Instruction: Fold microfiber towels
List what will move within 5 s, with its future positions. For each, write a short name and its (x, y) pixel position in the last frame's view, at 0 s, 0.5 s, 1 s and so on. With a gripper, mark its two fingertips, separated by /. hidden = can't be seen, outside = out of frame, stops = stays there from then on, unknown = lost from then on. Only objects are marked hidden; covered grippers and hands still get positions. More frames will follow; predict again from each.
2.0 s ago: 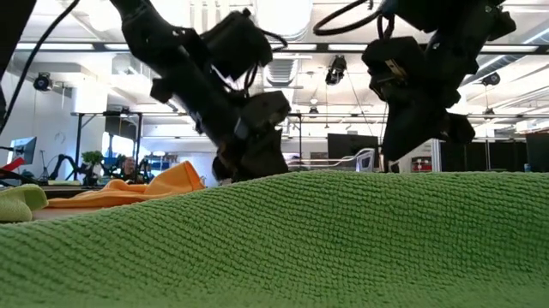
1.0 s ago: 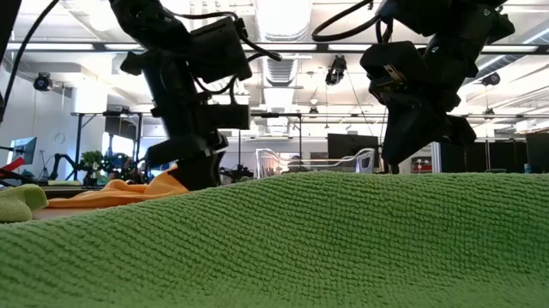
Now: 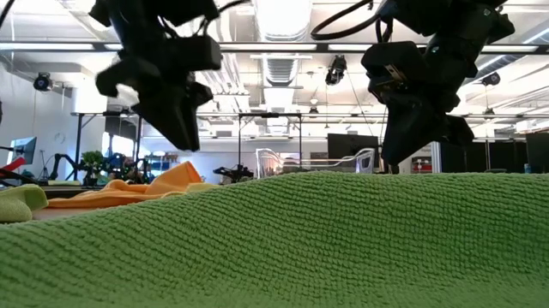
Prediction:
yellow microfiber towel: (242, 196) (242, 196) (242, 196) (242, 196) (242, 196) (242, 195) (242, 194) (242, 190) (243, 185) (244, 181) (245, 179)
robot's left gripper: (194, 147)/(187, 148) (172, 152)/(161, 151) (161, 159)/(148, 153) (177, 189)/(161, 195) (177, 222)/(164, 233) (183, 217)/(182, 218) (192, 193)/(192, 193) (194, 188)/(195, 188) (204, 168)/(204, 168) (211, 162)/(211, 161) (214, 159)/(214, 159)
robot's right gripper: (385, 161)/(389, 164) (386, 161)/(389, 164) (384, 161)/(386, 165) (384, 161)/(386, 165) (379, 157)/(381, 162) (339, 121)/(338, 126) (329, 93)/(323, 99) (321, 108)/(312, 117) (296, 122)/(288, 132) (285, 167)/(279, 175) (307, 202)/(304, 205)

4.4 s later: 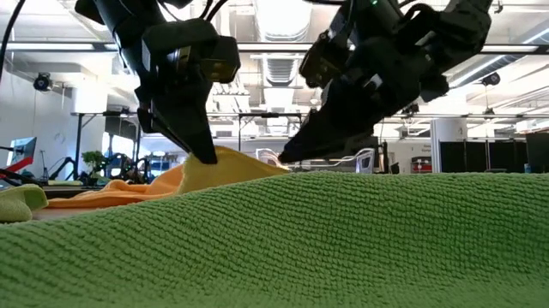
yellow microfiber towel: (244, 181) (245, 179) (246, 177) (252, 163) (244, 143) (238, 169) (235, 181) (234, 183) (238, 194) stops
robot's left gripper: (211, 162)/(211, 162) (212, 161)/(212, 161) (215, 159)/(215, 159) (209, 128)/(209, 128) (198, 79)/(198, 79) (201, 153)/(201, 153) (204, 169)/(204, 169) (205, 171)/(205, 171) (209, 163)/(214, 164) (208, 132)/(210, 128) (197, 159)/(195, 158)
robot's right gripper: (287, 155)/(280, 163) (302, 196)/(298, 201) (302, 196)/(301, 198) (311, 148)/(311, 148) (288, 81)/(288, 81) (282, 163)/(282, 163) (270, 182)/(270, 182) (270, 179)/(270, 179) (269, 167)/(271, 168) (320, 122)/(319, 125) (326, 136)/(322, 140)

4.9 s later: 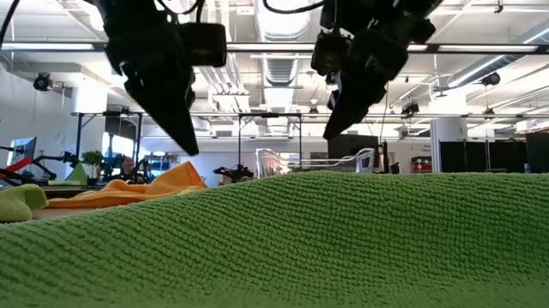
yellow microfiber towel: (238, 195) (238, 195) (238, 195) (238, 195) hidden hidden hidden (297, 145) (313, 116) (315, 100) (309, 108)
robot's left gripper: (194, 153)/(193, 151) (202, 186)/(201, 188) (197, 201)/(197, 205) (191, 222)/(191, 230) (185, 240)/(185, 243) (190, 241)/(190, 241) (219, 200)/(219, 200) (268, 123)/(268, 123) (297, 78)/(297, 78) (296, 74)/(296, 74) (285, 86)/(285, 86)
robot's right gripper: (328, 134)/(325, 138) (307, 156)/(302, 158) (306, 178)/(299, 179) (292, 183)/(281, 183) (293, 219)/(283, 216) (289, 215)/(285, 212) (296, 180)/(295, 180) (314, 118)/(314, 118) (325, 76)/(325, 76) (316, 70)/(316, 70) (305, 90)/(305, 90)

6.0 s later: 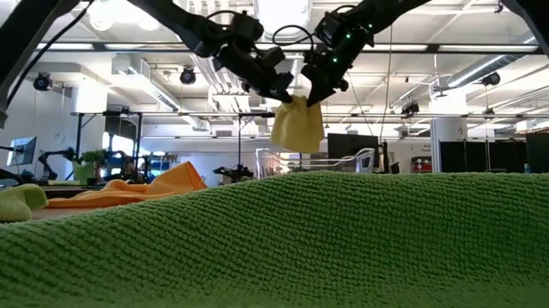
yellow microfiber towel: (298, 125) (308, 138) (310, 152) (309, 157) (310, 160) (310, 164) (310, 168) (310, 169) (309, 169) (309, 174) (310, 178)
robot's left gripper: (290, 101)/(290, 101) (293, 119)/(293, 119) (288, 139)/(288, 139) (284, 143)/(284, 143) (285, 148)/(285, 148) (283, 155)/(283, 155) (282, 158)/(282, 158) (282, 158)/(283, 158) (282, 157)/(282, 157) (283, 156)/(284, 156) (286, 128)/(287, 127)
robot's right gripper: (308, 107)/(308, 107) (316, 110)/(316, 110) (318, 138)/(318, 139) (327, 140)/(327, 140) (331, 153)/(331, 153) (331, 158)/(331, 158) (331, 161)/(331, 161) (333, 165)/(333, 165) (331, 162)/(334, 164) (328, 155)/(332, 158) (323, 155)/(326, 157)

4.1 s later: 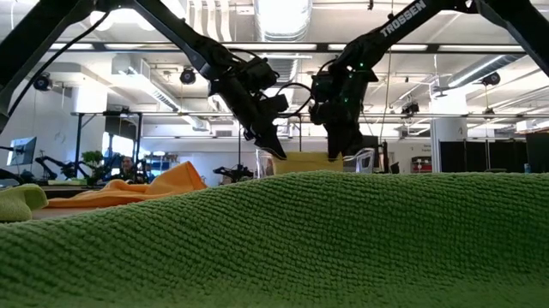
yellow microfiber towel: (309, 169) (309, 176) (310, 178) stops
robot's left gripper: (283, 157)/(283, 157) (282, 156)/(284, 156) (282, 118)/(284, 118) (260, 87)/(263, 87) (241, 87)/(244, 88) stops
robot's right gripper: (331, 161)/(334, 164) (325, 152)/(329, 155) (323, 155)/(325, 157) (324, 150)/(324, 150) (319, 152)/(319, 152) (320, 179)/(320, 179) (323, 195)/(323, 195) (325, 194)/(325, 194) (324, 185)/(324, 185) (325, 195)/(325, 195) (319, 199)/(319, 199)

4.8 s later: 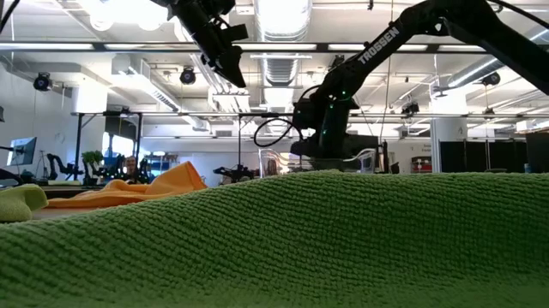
robot's left gripper: (240, 86)/(243, 87) (240, 86)/(243, 87) (240, 86)/(243, 87) (240, 86)/(243, 87) (236, 103)/(238, 104) (238, 102)/(241, 102) (248, 87)/(249, 83) (277, 59)/(277, 44) (272, 130)/(272, 118) (280, 190)/(280, 184) (282, 200)/(283, 196)
robot's right gripper: (320, 195)/(320, 195) (317, 198)/(317, 198) (315, 187)/(315, 187) (313, 160)/(313, 160) (323, 127)/(323, 127) (328, 111)/(328, 111) (372, 108)/(372, 108) (446, 101)/(446, 101) (502, 123)/(502, 123) (494, 120)/(494, 120) (494, 120)/(494, 120)

